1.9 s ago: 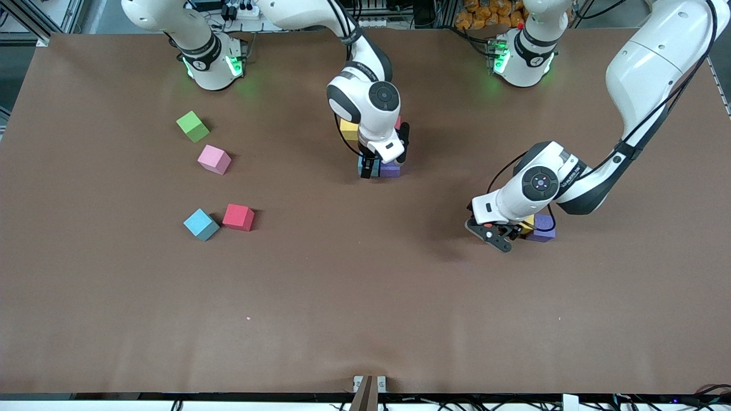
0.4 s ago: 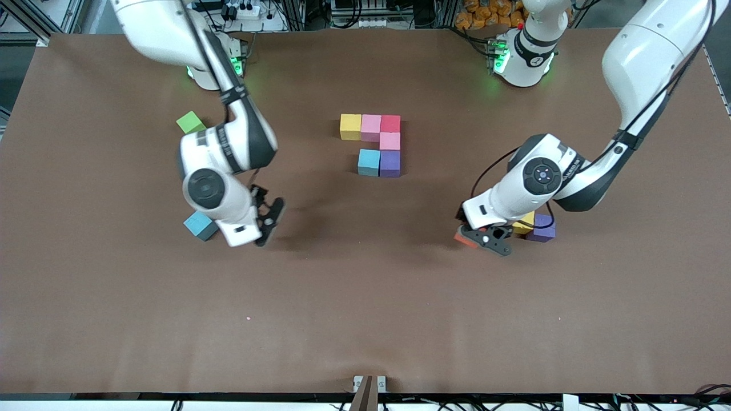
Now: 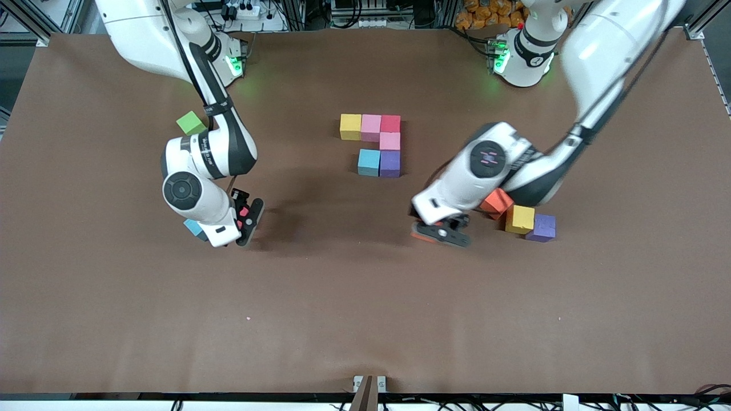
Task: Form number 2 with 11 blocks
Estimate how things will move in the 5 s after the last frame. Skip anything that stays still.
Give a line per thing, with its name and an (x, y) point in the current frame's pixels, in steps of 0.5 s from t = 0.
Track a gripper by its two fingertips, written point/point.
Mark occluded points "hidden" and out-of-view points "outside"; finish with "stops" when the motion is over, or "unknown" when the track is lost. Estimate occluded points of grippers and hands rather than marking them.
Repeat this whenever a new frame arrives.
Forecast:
orange block: (426, 229) (373, 200) (341, 166) (332, 148) (332, 154) (337, 158) (339, 159) (344, 161) (347, 162) stops
red block: (238, 217) (240, 219) (242, 220) (240, 221) (239, 221) (239, 225) (243, 233) (254, 231) (265, 226) (279, 220) (300, 211)
robot's left gripper: (415, 221)/(436, 227) (361, 196)/(382, 194) (331, 163)/(347, 153) (322, 149)/(331, 134) (329, 160)/(332, 144) (334, 164)/(337, 148) (335, 166)/(338, 149) (342, 167)/(344, 151) (347, 169)/(349, 153) (348, 174)/(353, 149) (343, 171)/(351, 144)
robot's right gripper: (232, 235)/(244, 207) (221, 230)/(231, 203) (233, 232)/(241, 204) (235, 233)/(243, 205) (238, 230)/(242, 212) (233, 234)/(240, 217) (234, 240)/(247, 225) (243, 236)/(260, 226) (262, 228)/(280, 222) (263, 223)/(281, 218) (274, 216)/(292, 214)

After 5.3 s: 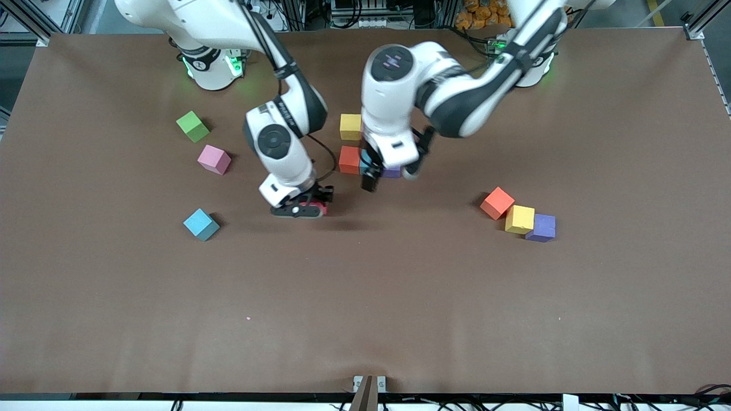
red block: (314, 205) (327, 196) (341, 187) (348, 182) stops
robot's left gripper: (371, 188)/(385, 160) (456, 229)/(474, 200) (510, 237)/(535, 213) (546, 226)/(576, 211) (527, 212)/(556, 199) (507, 207)/(533, 189) (494, 207)/(517, 187) (490, 209)/(513, 190) (490, 210)/(512, 192) (488, 212)/(510, 194) (490, 215)/(503, 204)
robot's right gripper: (305, 204)/(322, 204) (335, 194)/(352, 197) (339, 183)/(355, 186) (339, 182)/(356, 185) (341, 180)/(358, 182) (341, 180)/(358, 182) (339, 181)/(356, 183) (333, 180)/(360, 183) (320, 181)/(351, 185) (255, 199)/(288, 198) (204, 217)/(236, 208)

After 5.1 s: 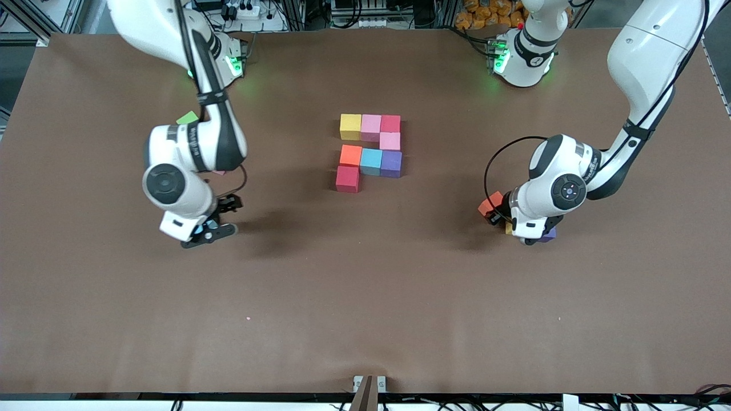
orange block: (495, 207) (460, 229) hidden (362, 212) (360, 210) (356, 208) (354, 208) (351, 206) (348, 205) stops
robot's left gripper: (489, 216)/(503, 205) (458, 238)/(473, 229) (410, 245)/(426, 238) (359, 217)/(377, 213) (351, 204)/(368, 204) (346, 205)/(363, 205) (344, 205)/(362, 205) (341, 204)/(358, 204) (340, 203)/(357, 203) (337, 204)/(357, 204) (325, 209)/(355, 209)
robot's right gripper: (199, 220)/(231, 210) (173, 235)/(202, 218) (195, 230)/(222, 213) (190, 234)/(214, 214) (191, 233)/(215, 213) (195, 232)/(217, 210) (192, 233)/(213, 210) stops

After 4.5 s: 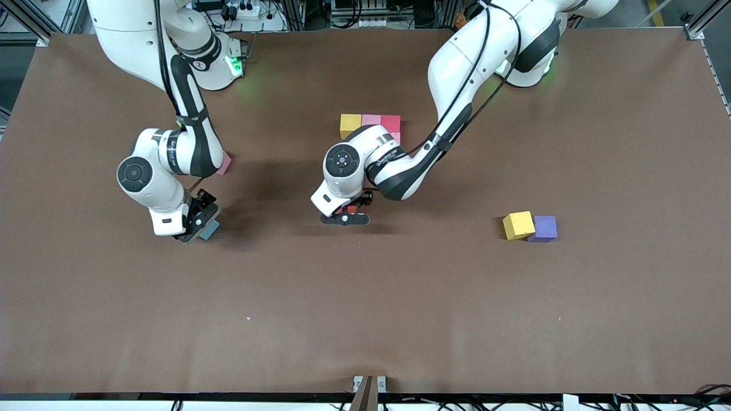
light blue block: (203, 226) (203, 226) (205, 226) (226, 228) (246, 230) (290, 221) (346, 206) (367, 201) stops
robot's left gripper: (337, 204)/(357, 204) (325, 209)/(355, 209) (342, 223)/(374, 218) (408, 252)/(441, 241) (481, 258)/(514, 246) (521, 244)/(553, 230) (558, 235)/(586, 218) (544, 238)/(560, 211) (524, 234)/(529, 203) stops
robot's right gripper: (189, 232)/(210, 210) (188, 233)/(209, 211) (190, 233)/(212, 211) (197, 232)/(210, 218) (217, 241)/(228, 224) (286, 225)/(293, 208) (349, 208)/(354, 191) (369, 205)/(373, 188) (368, 206)/(372, 189) (366, 208)/(369, 191) (363, 211)/(366, 194)

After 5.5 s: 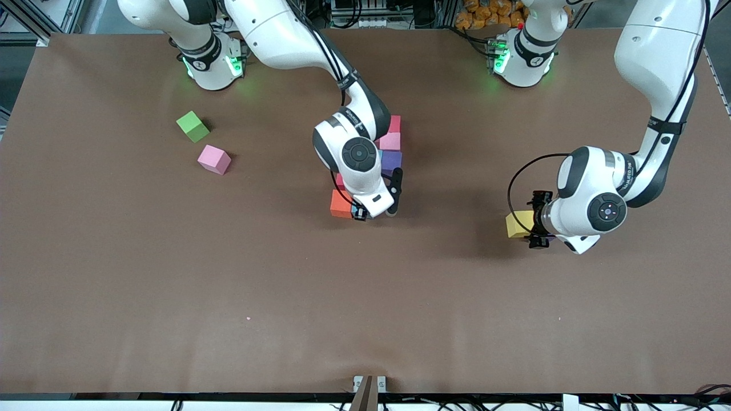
yellow block: (520, 224) (520, 224) (519, 220) (516, 221) (470, 229) (423, 223) (399, 213) (390, 209) stops
robot's left gripper: (528, 237)/(530, 206) (525, 235)/(527, 204) (518, 232)/(521, 203) (516, 231)/(520, 212) (470, 239)/(474, 220) (422, 230)/(425, 211) (395, 218)/(398, 200) (391, 218)/(392, 200) (389, 216)/(389, 198) stops
robot's right gripper: (363, 215)/(366, 196) (366, 219)/(370, 190) (352, 210)/(360, 179) (266, 219)/(288, 192) (204, 212)/(231, 193) (183, 193)/(210, 179) (166, 200)/(194, 186) (134, 213)/(168, 204) (111, 214)/(143, 205) (98, 191)/(137, 182) (69, 175)/(111, 166)

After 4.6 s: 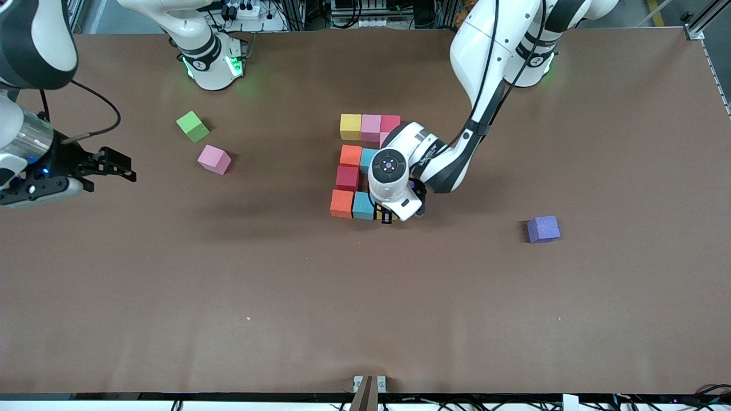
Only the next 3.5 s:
robot's left gripper: (387, 215)/(387, 197) (385, 216)/(385, 197) (386, 222)/(388, 193) (411, 235)/(418, 200) (474, 223)/(498, 191) (566, 190)/(595, 162) (618, 163)/(660, 148) (636, 154)/(685, 145)
robot's right gripper: (96, 188)/(134, 179) (60, 170)/(104, 162) (37, 158)/(84, 154) stops

